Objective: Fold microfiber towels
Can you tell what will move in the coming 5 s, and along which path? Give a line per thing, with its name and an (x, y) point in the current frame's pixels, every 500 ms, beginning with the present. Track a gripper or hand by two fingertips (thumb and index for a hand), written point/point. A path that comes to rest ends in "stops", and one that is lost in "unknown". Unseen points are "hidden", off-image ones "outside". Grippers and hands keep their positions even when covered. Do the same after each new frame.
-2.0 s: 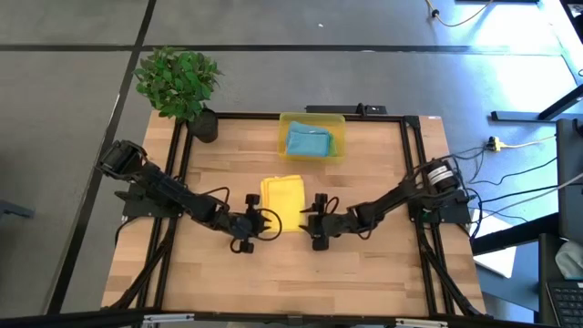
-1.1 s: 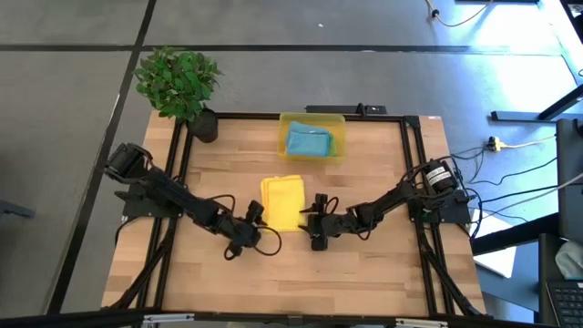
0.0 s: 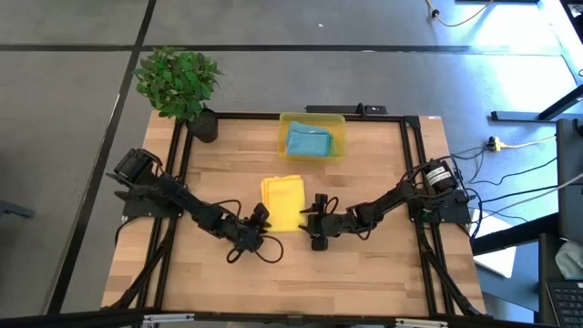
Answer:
yellow microfiber towel: (283, 204) (284, 205) (285, 205) (286, 206) (287, 208) (287, 215) (282, 231) (283, 232) (278, 227) (278, 240) (278, 249)
robot's left gripper: (269, 224)/(265, 229) (268, 224)/(268, 224) (272, 226)/(272, 226) (276, 225)/(276, 225) (277, 226)/(277, 226) (269, 233)/(269, 233) (262, 247)/(262, 247) (263, 258)/(263, 258) (264, 235)/(264, 235) (259, 244)/(259, 244) (256, 253)/(256, 253)
robot's right gripper: (300, 226)/(300, 213) (297, 239)/(297, 224) (310, 237)/(308, 224) (308, 238)/(306, 225) (307, 232)/(306, 222) (305, 241)/(305, 241) (298, 252)/(298, 252) (302, 264)/(302, 263) (300, 236)/(300, 236) (298, 250)/(298, 249) (292, 257)/(292, 256)

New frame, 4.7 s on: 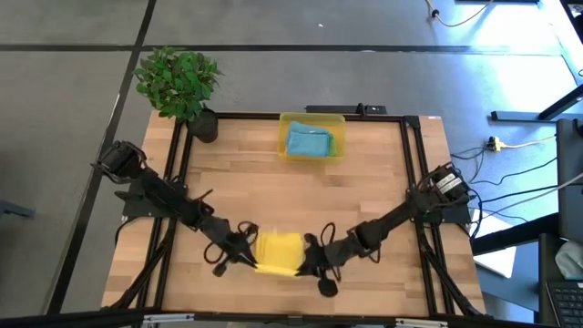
yellow microfiber towel: (279, 252) (277, 247) (277, 236) (285, 215) (291, 231) (288, 231) (284, 231) (282, 231) (283, 231) (285, 231) (287, 229)
robot's left gripper: (257, 266)/(257, 266) (257, 246)/(257, 246) (269, 237)/(269, 237) (273, 221)/(273, 221) (255, 251)/(255, 251) (257, 256)/(256, 258) (270, 236)/(265, 250) (272, 236)/(267, 251) (269, 238)/(265, 252) (266, 243)/(264, 248) (270, 236)/(270, 236)
robot's right gripper: (296, 272)/(296, 272) (293, 243)/(293, 243) (301, 236)/(301, 235) (306, 207)/(306, 207) (308, 250)/(308, 250) (296, 249)/(296, 249) (296, 250)/(296, 249) (296, 250)/(297, 249) (297, 250)/(297, 249) (297, 251)/(297, 250) (296, 245)/(296, 245)

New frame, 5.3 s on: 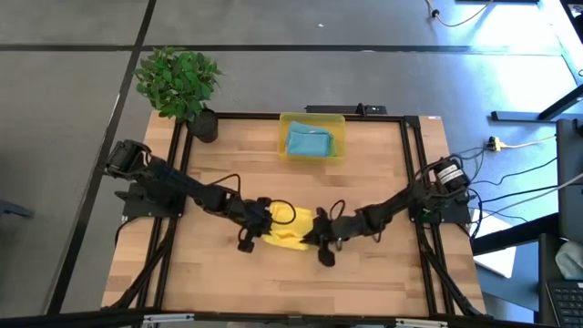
yellow microfiber towel: (288, 227) (288, 213) (283, 200) (283, 222) (283, 230) (283, 234) (282, 237) (285, 239) stops
robot's left gripper: (271, 235)/(271, 235) (275, 220)/(275, 220) (272, 204)/(272, 204) (267, 230)/(267, 230) (264, 242)/(264, 242) (266, 223)/(266, 223) (266, 220)/(265, 224) (268, 217)/(267, 222) (268, 217)/(267, 222) (268, 217)/(267, 222) (272, 221)/(270, 226)
robot's right gripper: (299, 242)/(299, 241) (304, 225)/(304, 225) (302, 199)/(302, 199) (300, 230)/(300, 230) (292, 241)/(292, 240) (298, 232)/(299, 231) (298, 238)/(298, 237) (302, 240)/(302, 237) (307, 246)/(307, 238) (308, 246)/(307, 236) (296, 258)/(294, 247)

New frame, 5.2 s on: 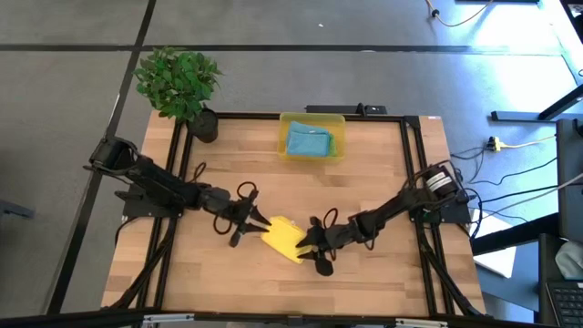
yellow microfiber towel: (287, 240) (288, 240) (288, 240) (288, 240) (288, 240) (289, 240) (293, 240) (297, 240) (299, 236) (299, 231) (302, 218)
robot's left gripper: (271, 226)/(269, 231) (273, 237)/(271, 242) (282, 239)/(274, 251) (282, 230)/(273, 241) (282, 230)/(274, 239) (281, 232)/(277, 237) (286, 231)/(286, 231) (290, 231)/(290, 231) (287, 231)/(287, 231) (290, 227)/(290, 227) (284, 226)/(284, 226)
robot's right gripper: (298, 258)/(297, 249) (300, 259)/(299, 249) (300, 259)/(300, 249) (300, 259)/(299, 249) (300, 259)/(299, 249) (298, 259)/(297, 249) (302, 263)/(299, 252) (305, 263)/(301, 246) (295, 252)/(296, 228) (300, 244)/(305, 221) (304, 234)/(305, 227)

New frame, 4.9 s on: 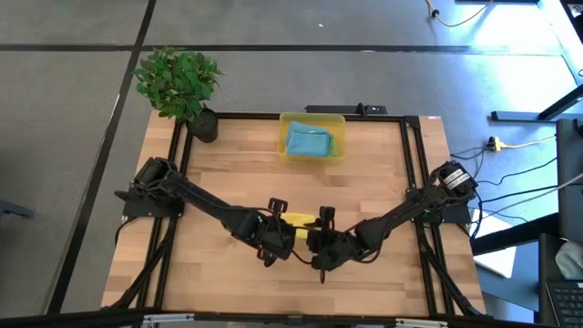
yellow microfiber towel: (300, 227) (311, 182) (317, 128) (312, 117) (314, 121) (312, 132) (309, 142) stops
hand on the left: outside outside outside (261, 320)/(265, 300) (269, 323)/(262, 318) outside outside outside outside outside outside
robot's left gripper: (284, 227)/(284, 227) (293, 185)/(293, 185) (299, 125)/(299, 125) (299, 113)/(299, 113) (298, 119)/(298, 119) (295, 138)/(295, 138) (296, 146)/(295, 148) (295, 143)/(293, 148) (307, 144)/(307, 150) (305, 137)/(306, 141) (304, 148)/(304, 153)
robot's right gripper: (303, 237)/(305, 225) (317, 191)/(317, 190) (322, 131)/(322, 130) (321, 117)/(322, 116) (321, 119)/(321, 118) (318, 135)/(318, 134) (318, 148)/(318, 145) (324, 153)/(325, 138) (314, 152)/(315, 138) (319, 138)/(321, 133) (314, 144)/(315, 141)

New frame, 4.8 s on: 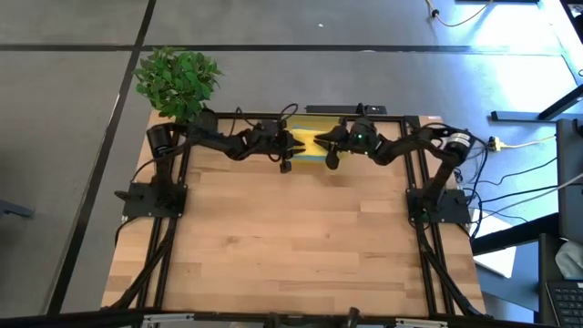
robot's left gripper: (304, 146)/(305, 150) (305, 147)/(305, 151) (301, 137)/(301, 142) (268, 152)/(269, 157) (219, 160)/(219, 166) (216, 166)/(216, 172) (230, 176)/(230, 181) stops
robot's right gripper: (314, 141)/(315, 137) (314, 146)/(315, 142) (319, 136)/(320, 133) (336, 156)/(335, 152) (378, 160)/(378, 155) (386, 165)/(386, 160) (366, 175)/(367, 171) stops

